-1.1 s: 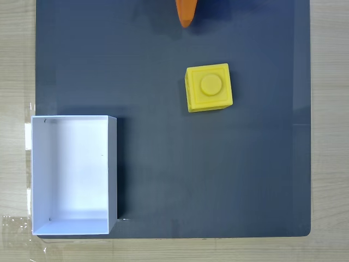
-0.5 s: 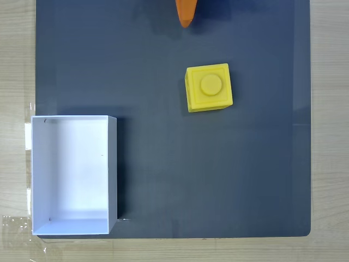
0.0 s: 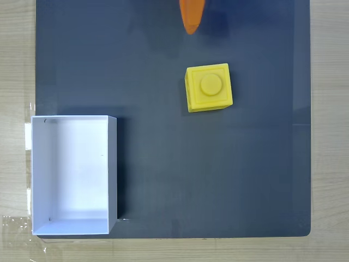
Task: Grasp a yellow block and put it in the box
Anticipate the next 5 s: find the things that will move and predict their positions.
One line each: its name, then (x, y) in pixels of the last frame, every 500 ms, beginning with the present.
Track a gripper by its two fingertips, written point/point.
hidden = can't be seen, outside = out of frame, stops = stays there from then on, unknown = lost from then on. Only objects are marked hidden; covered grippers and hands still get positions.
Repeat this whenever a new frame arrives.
yellow block: (208, 88) (208, 88) (208, 88) (208, 88) (209, 92) (203, 132) (142, 226) (46, 213) (63, 191) (77, 182) (74, 193)
gripper: (190, 34)/(190, 34) (198, 54)/(199, 57) (197, 57)/(214, 104) (198, 71)/(214, 114) (199, 74)/(209, 101) (211, 121)/(219, 142) (126, 211)/(118, 245) (51, 191)/(35, 217) (71, 179)/(61, 201) (83, 170)/(76, 195) (83, 169)/(70, 216)

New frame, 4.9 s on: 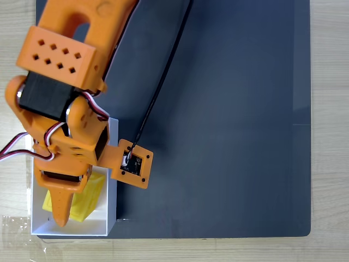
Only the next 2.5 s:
gripper: (82, 170)/(70, 217) (55, 179)/(20, 240) (97, 114)/(95, 116) (196, 13)/(196, 14) (185, 27)/(185, 28) (184, 28)/(184, 29)

